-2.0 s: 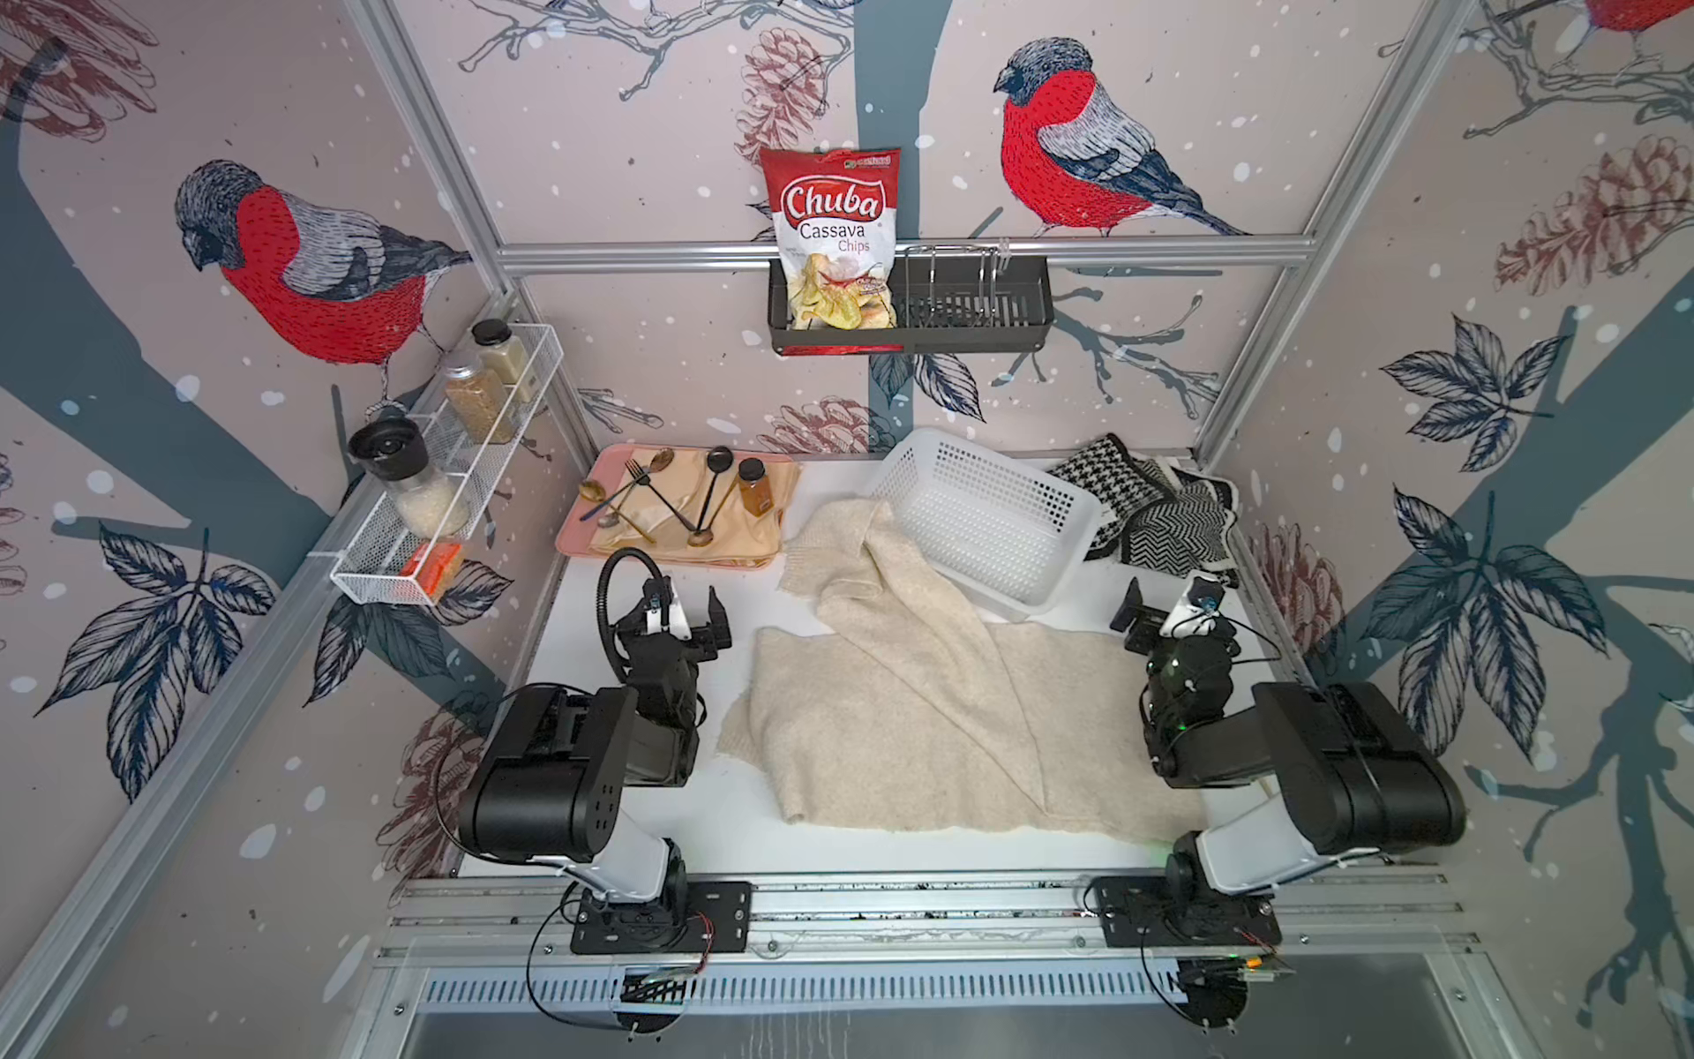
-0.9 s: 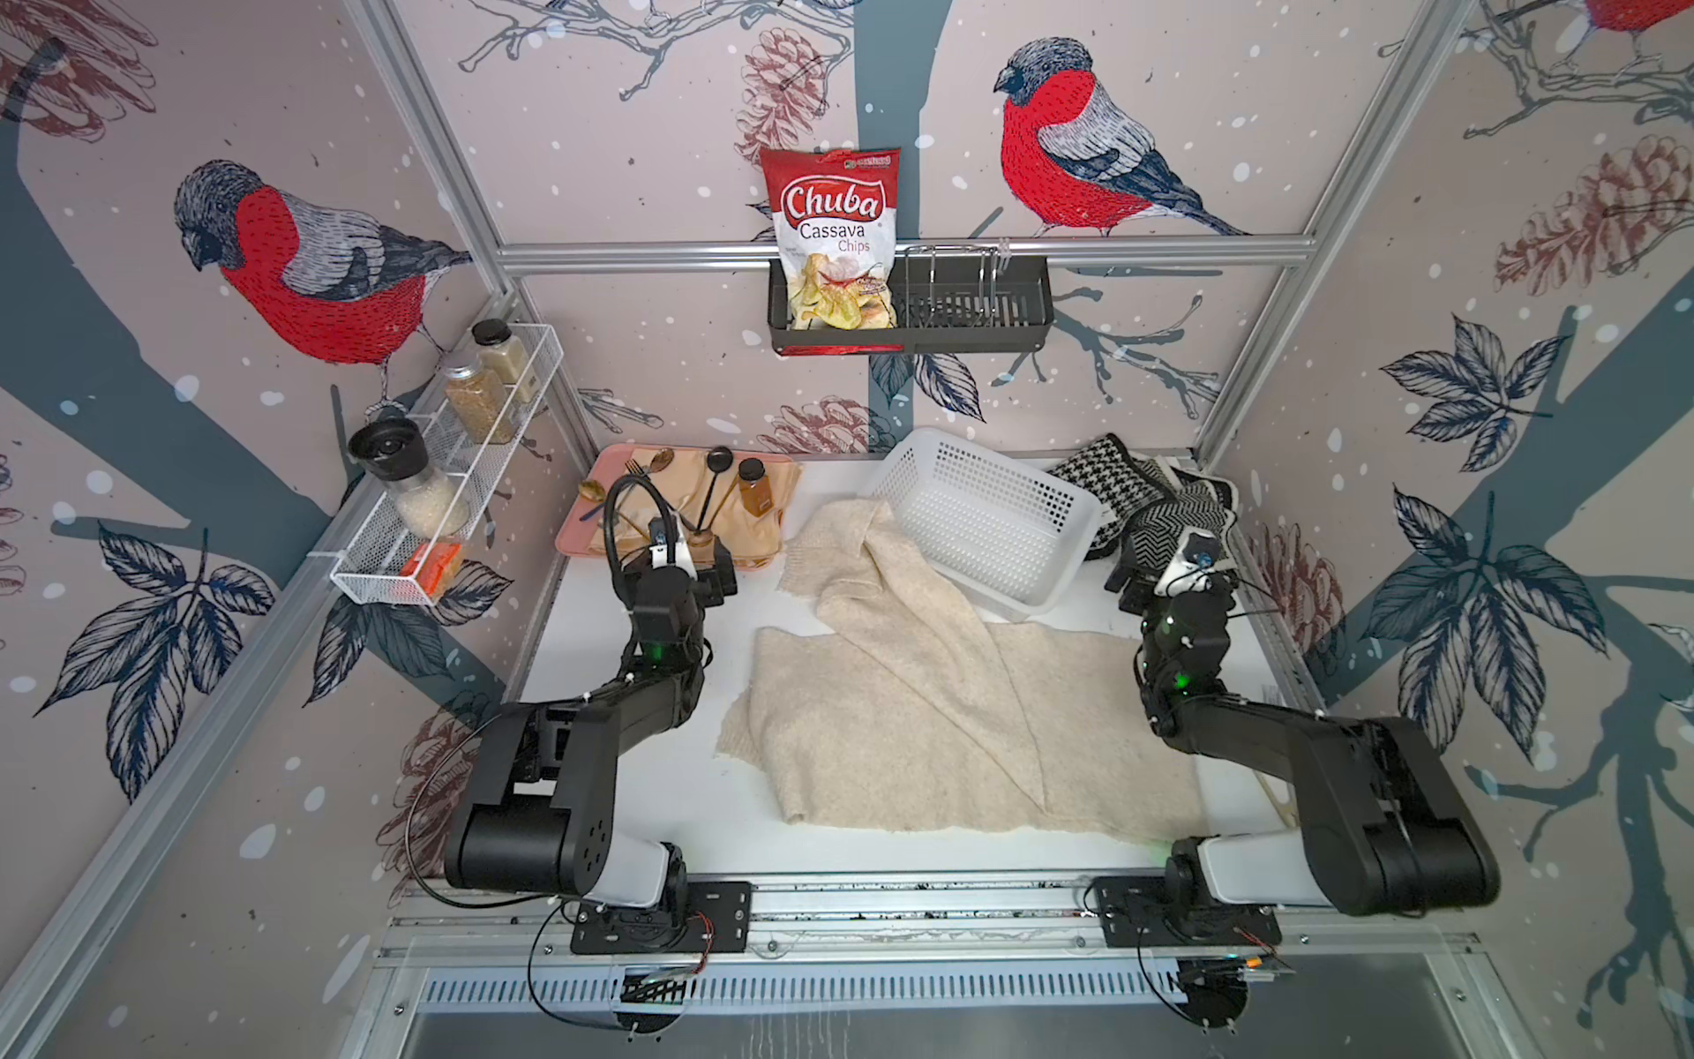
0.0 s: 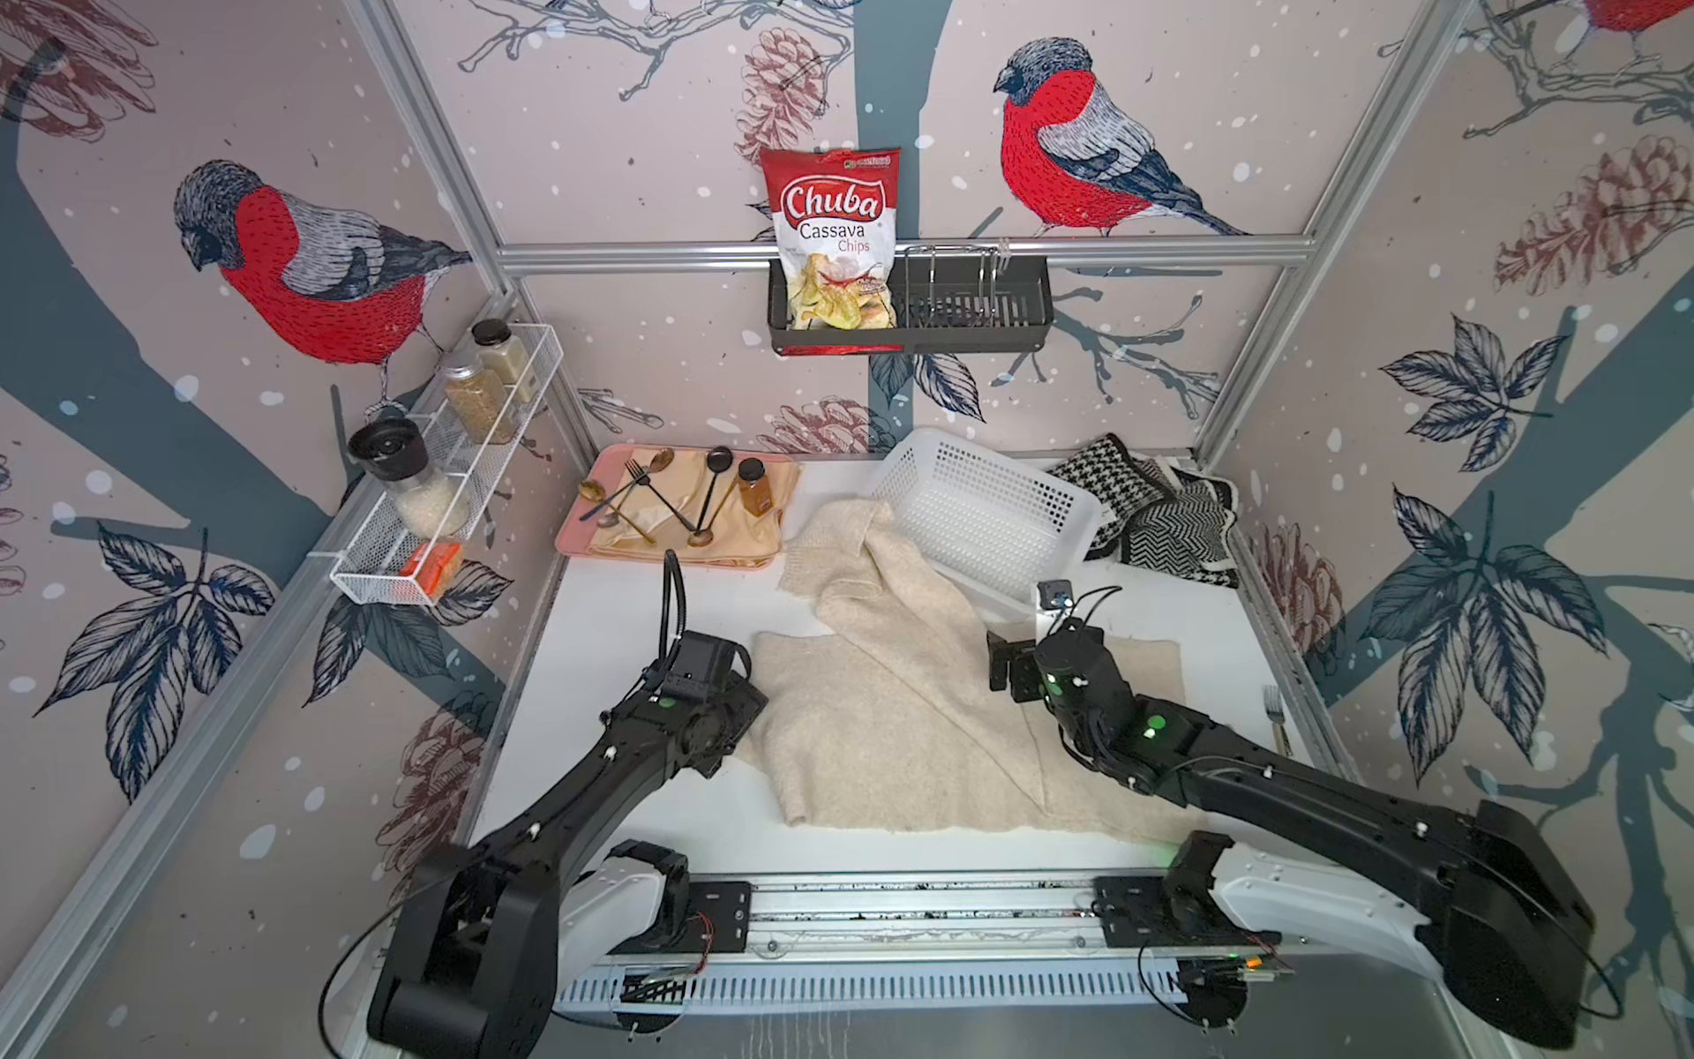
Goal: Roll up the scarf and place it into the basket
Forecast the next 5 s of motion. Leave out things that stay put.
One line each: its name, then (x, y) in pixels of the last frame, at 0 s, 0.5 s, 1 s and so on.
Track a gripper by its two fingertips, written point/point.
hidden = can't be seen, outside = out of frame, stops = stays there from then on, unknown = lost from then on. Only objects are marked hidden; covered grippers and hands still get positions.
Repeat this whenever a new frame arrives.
beige scarf: (932, 702) (932, 702) (932, 702) (926, 702) (920, 702) (916, 701) (916, 698) (916, 695) (914, 695) (911, 696) (894, 705)
robot's left gripper: (721, 743)/(753, 699) (716, 763)/(739, 724) (714, 719)/(714, 719) (622, 670)/(668, 614) (687, 739)/(730, 688) (651, 666)/(693, 620) (660, 727)/(696, 689) (665, 656)/(666, 655) (610, 652)/(658, 605) (681, 710)/(681, 710) (659, 760)/(659, 759)

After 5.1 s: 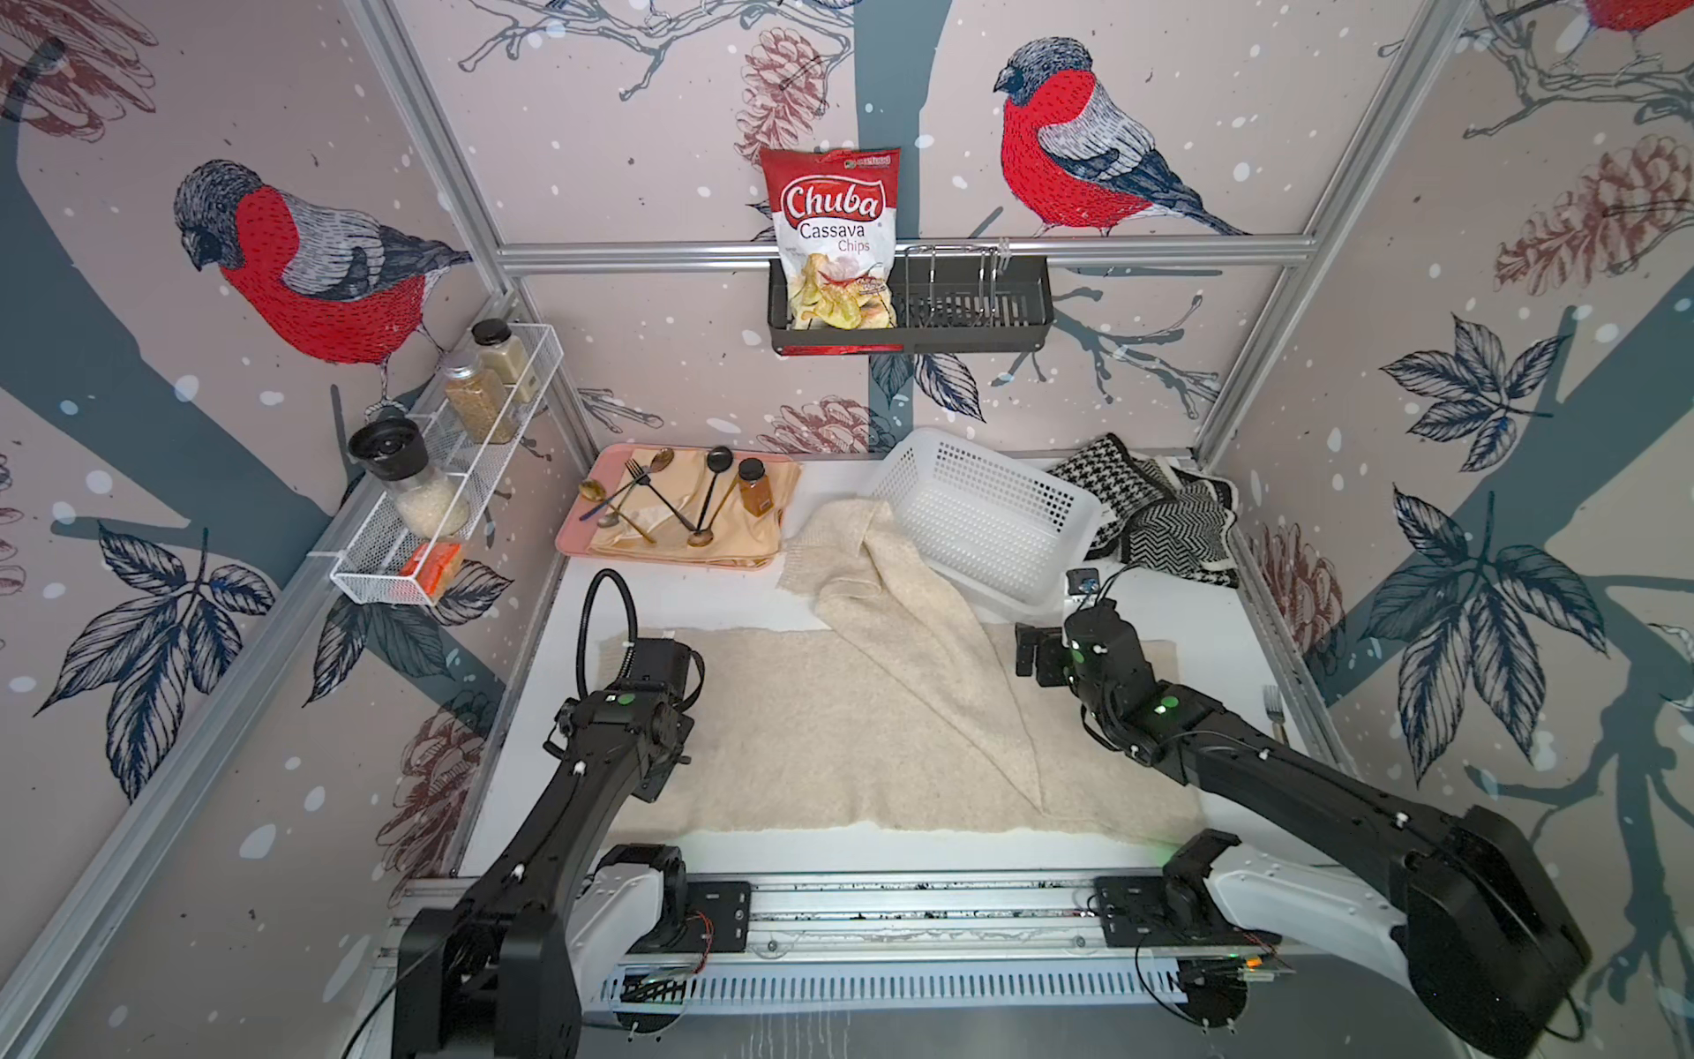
white plastic basket: (993, 519) (993, 519) (987, 519) (973, 524) (960, 530) stops
robot's left gripper: (650, 761)/(650, 761) (693, 650)/(737, 610) (810, 545)/(857, 521) (837, 514)/(840, 512) (839, 523)/(839, 523) (795, 530)/(796, 529) (665, 628)/(665, 628) (585, 707)/(585, 707) (554, 724)/(612, 664) (634, 666)/(686, 614) (654, 667)/(704, 621)
robot's right gripper: (1019, 627)/(1086, 624) (1065, 612)/(1130, 627) (1063, 601)/(1127, 617) (1067, 608)/(1132, 624) (1049, 603)/(1111, 617) (1080, 540)/(1139, 561) (1043, 619)/(1107, 633) (1074, 660)/(1136, 690) (1066, 651)/(1127, 679) (1028, 674)/(1087, 700) (1068, 655)/(1125, 690)

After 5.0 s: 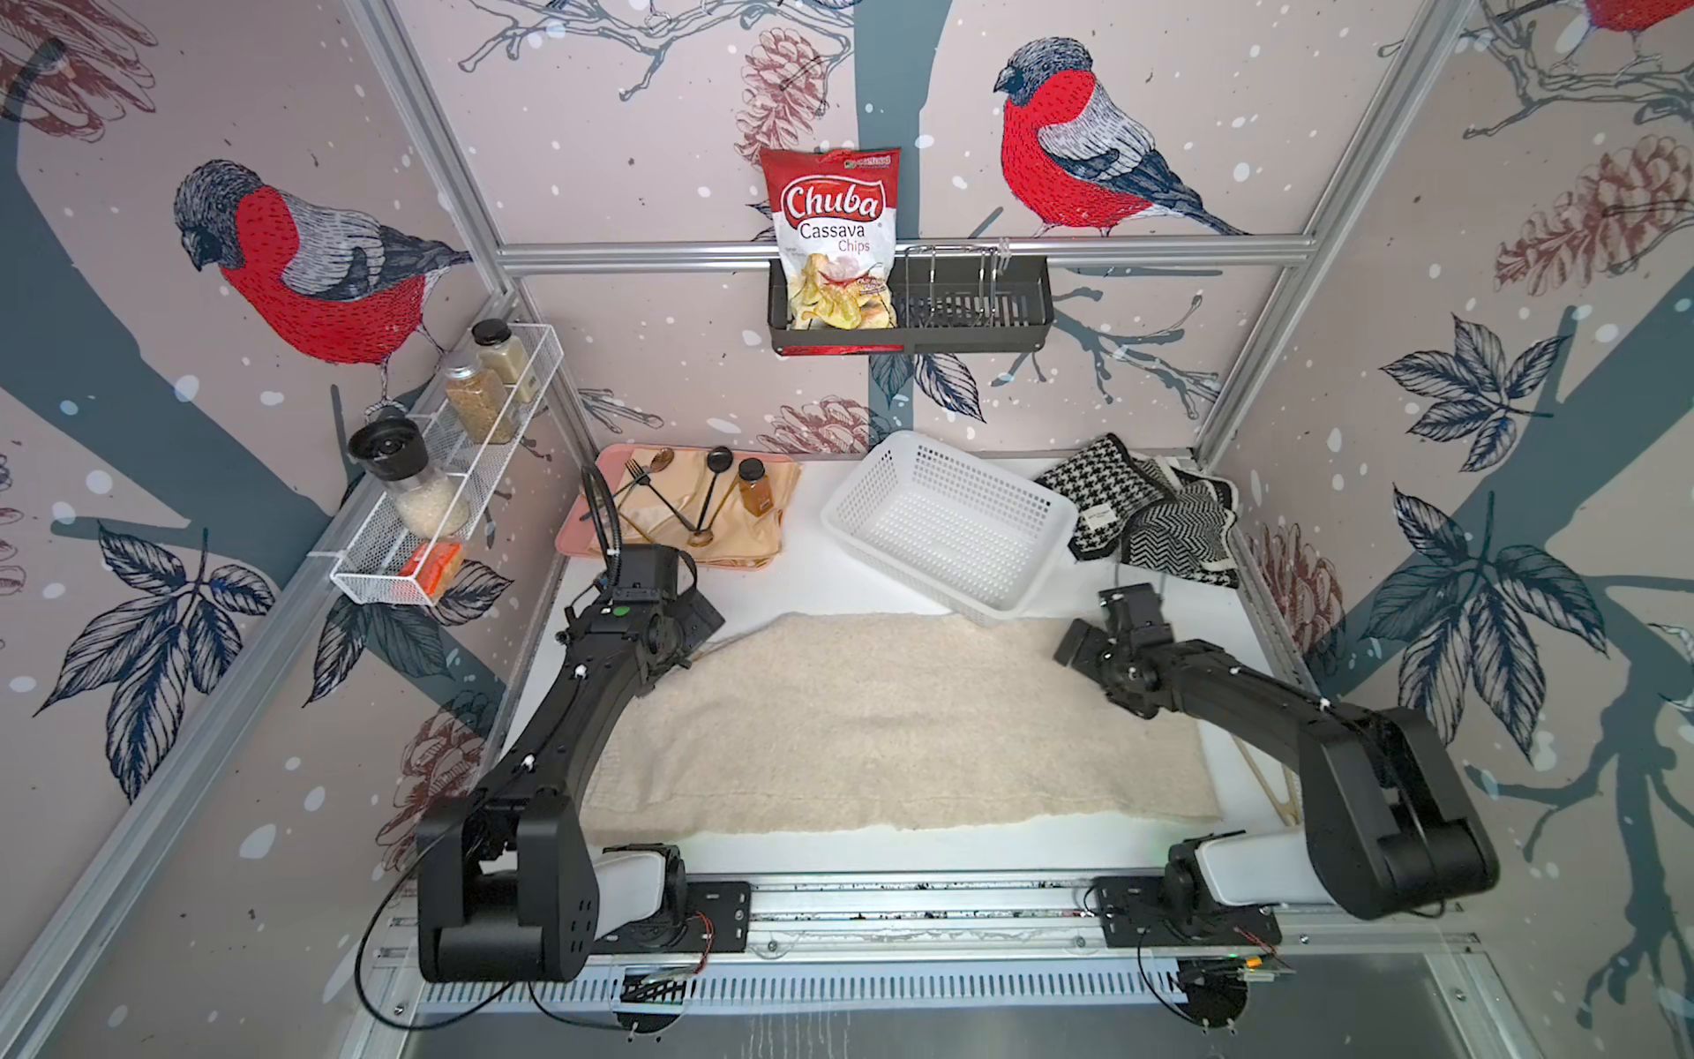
beige scarf: (900, 723) (963, 723) stops
white plastic basket: (950, 524) (995, 527) stops
robot's left gripper: (654, 667)/(704, 621) (705, 682)/(755, 642) (746, 678)/(766, 664) (758, 656)/(766, 652) (764, 678)/(771, 674) (790, 673)/(795, 671) (750, 670)/(781, 661) (788, 686)/(798, 685) (751, 674)/(779, 672) (807, 715)/(824, 716) (749, 666)/(787, 662)
robot's right gripper: (1068, 655)/(1125, 690) (1094, 646)/(1158, 677) (1067, 638)/(1132, 664) (1052, 636)/(1117, 659) (1055, 637)/(1120, 661) (1053, 636)/(1118, 660) (1061, 632)/(1126, 656) stops

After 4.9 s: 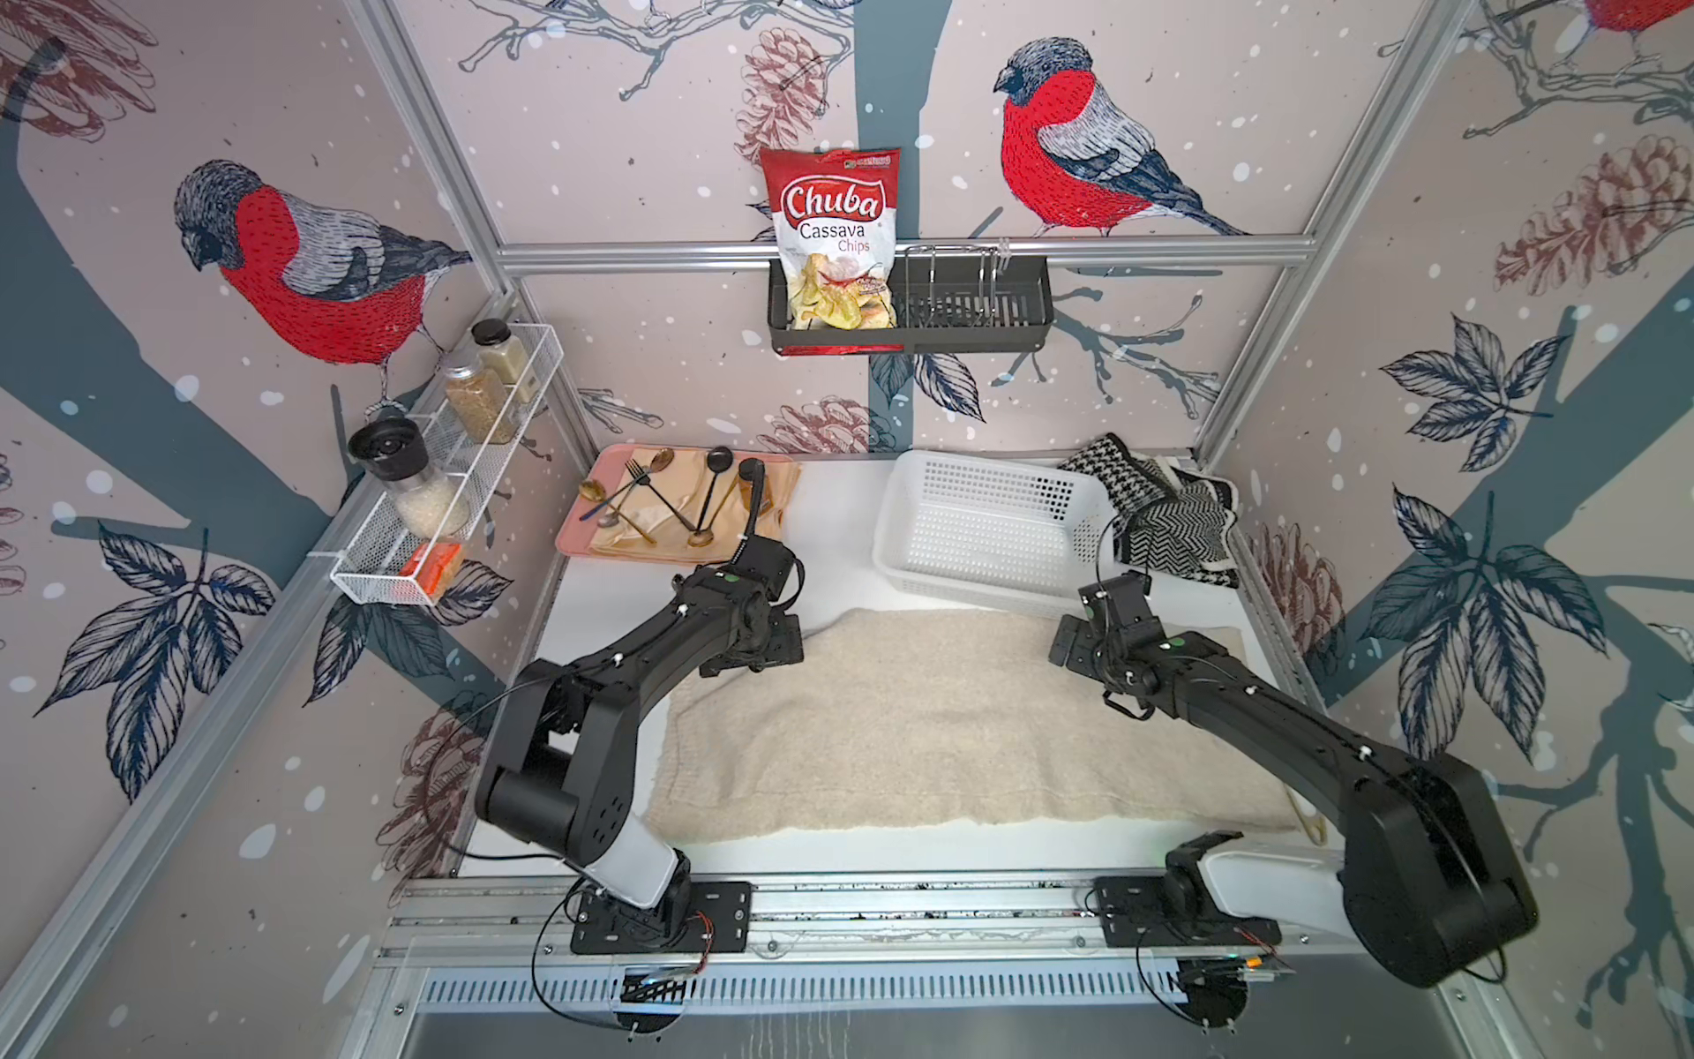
robot's left gripper: (726, 662)/(785, 652) (799, 673)/(802, 674) (762, 672)/(781, 671) (831, 760)/(831, 760) (813, 687)/(881, 684) (822, 757)/(822, 757) (789, 741)/(845, 730) (755, 772)/(820, 759) (770, 783)/(788, 774) (784, 765)/(784, 765) (733, 662)/(733, 662)

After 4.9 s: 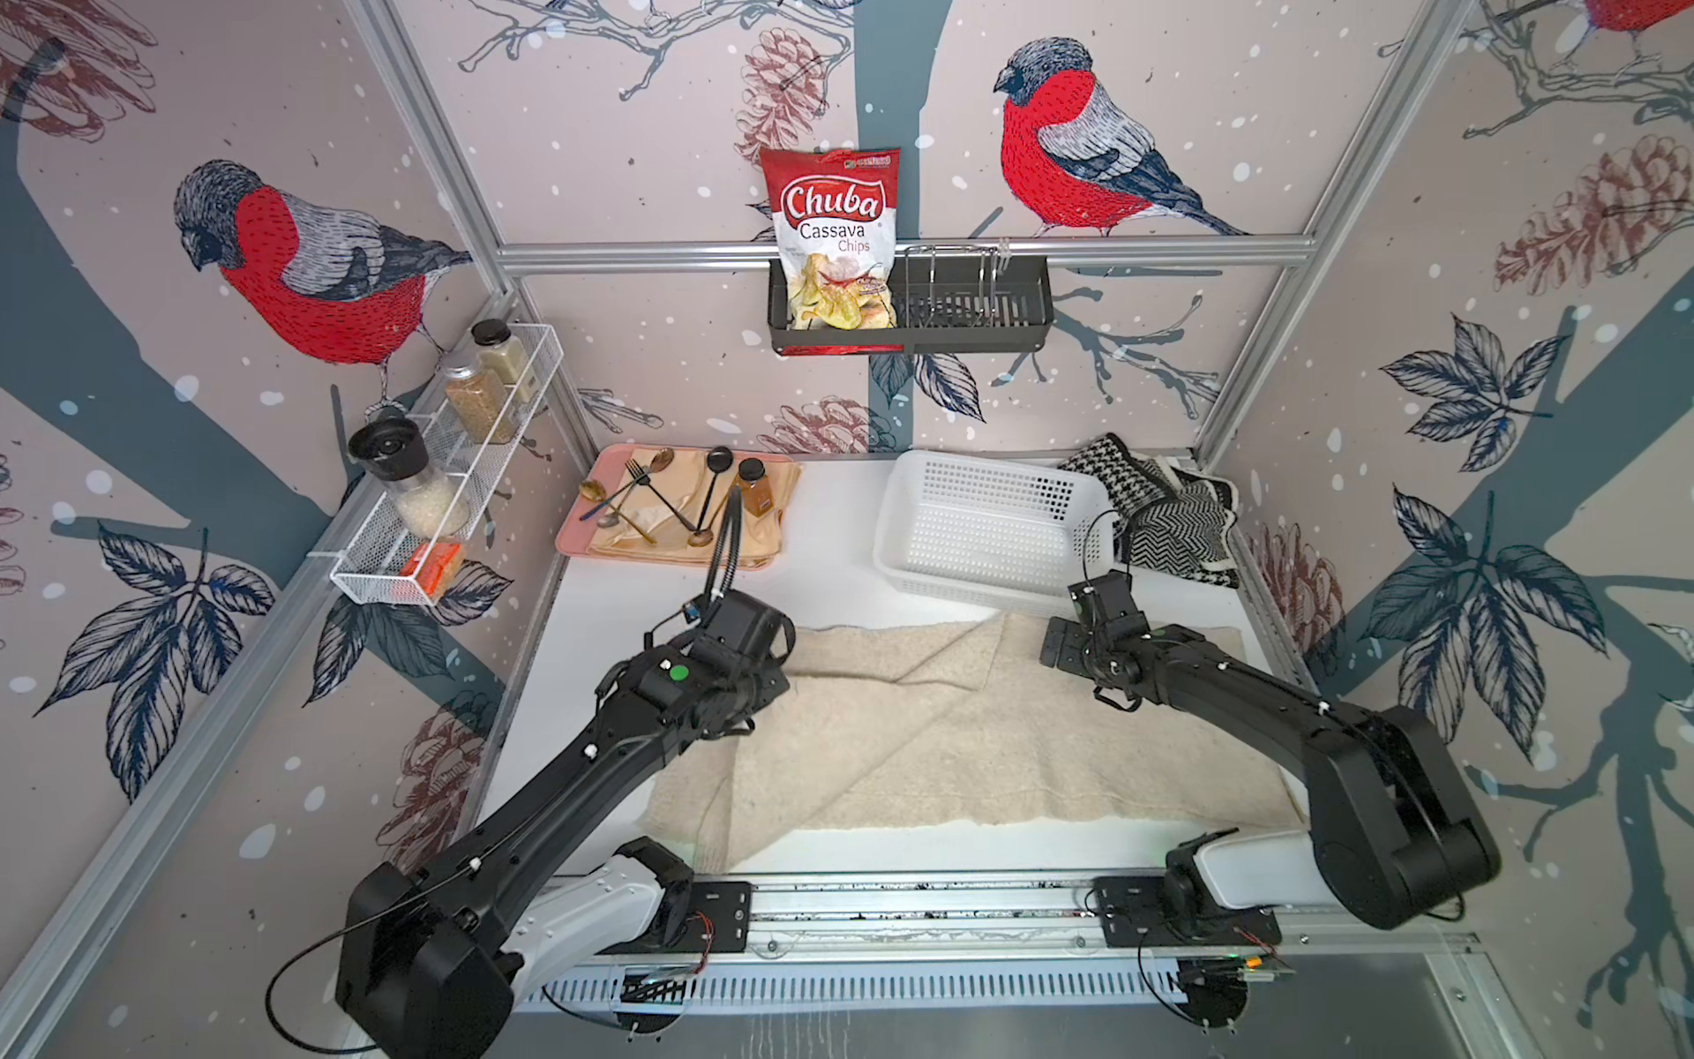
beige scarf: (958, 728) (963, 721) (963, 723) (963, 723) (963, 723) (937, 707) (900, 702) (900, 702) (895, 698) (894, 693) (871, 694)
robot's left gripper: (758, 683)/(758, 683) (687, 609)/(687, 609) (656, 623)/(657, 623) (619, 637)/(671, 594) (740, 683)/(740, 683) (698, 656)/(698, 656) (672, 633)/(706, 601) (706, 645)/(754, 612) (721, 639)/(770, 612) (723, 629)/(772, 603) (722, 587)/(771, 557)
robot's right gripper: (1053, 644)/(1117, 663) (1059, 641)/(1124, 662) (1061, 647)/(1126, 668) (1046, 653)/(1110, 671) (1042, 671)/(1106, 691) (1035, 681)/(1100, 699) (1055, 699)/(1120, 729) (1160, 711)/(1210, 776) (1170, 773)/(1171, 775) (1212, 669)/(1214, 672) (1112, 611)/(1114, 613)

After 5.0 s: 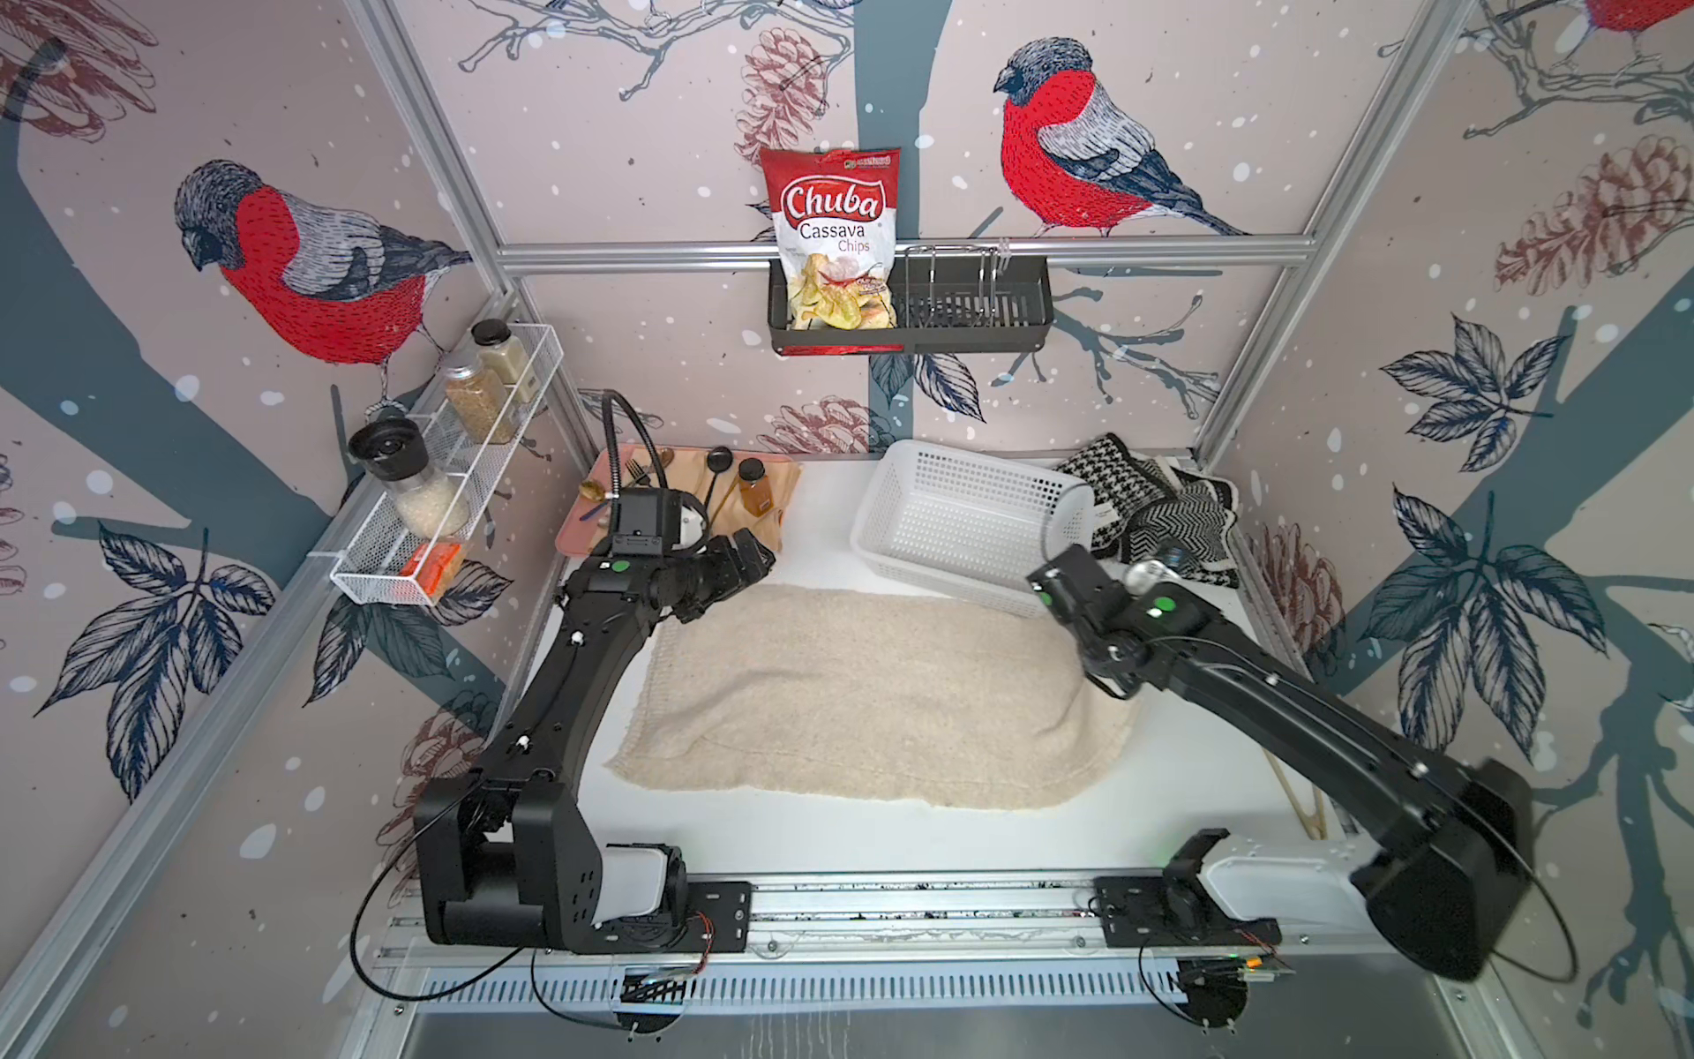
beige scarf: (871, 694) (805, 688) (746, 707) (749, 712) (749, 712) (749, 712) (870, 691) (942, 679) stops
white plastic basket: (971, 522) (969, 519) (911, 522) (908, 516) (945, 495) (980, 482) stops
robot's left gripper: (722, 587)/(771, 557) (648, 565)/(703, 527) (615, 576)/(674, 536) (639, 596)/(695, 558) (646, 602)/(701, 565) (659, 621)/(712, 585) (698, 621)/(752, 591) (793, 626)/(842, 602) (862, 644)/(906, 613) (913, 636)/(913, 636) (883, 594)/(885, 593)
robot's right gripper: (1112, 611)/(1115, 613) (816, 590)/(819, 590) (693, 657)/(711, 652) (817, 607)/(854, 608) (846, 576)/(883, 578) (858, 638)/(900, 634) (982, 655)/(1001, 657) (913, 654)/(983, 646) (1009, 647)/(1079, 663) (1033, 649)/(1103, 669) (1028, 654)/(1098, 672)

